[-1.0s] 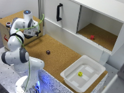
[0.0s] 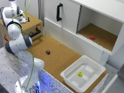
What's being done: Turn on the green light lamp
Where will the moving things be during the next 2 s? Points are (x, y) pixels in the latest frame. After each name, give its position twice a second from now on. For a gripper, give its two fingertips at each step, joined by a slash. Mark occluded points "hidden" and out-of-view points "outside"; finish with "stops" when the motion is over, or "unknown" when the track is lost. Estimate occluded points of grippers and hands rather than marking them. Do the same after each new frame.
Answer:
gripper: (21, 24)/(14, 25) (19, 24)/(14, 25) (16, 25)/(16, 25) (17, 25)/(17, 25) (19, 22)/(19, 22)

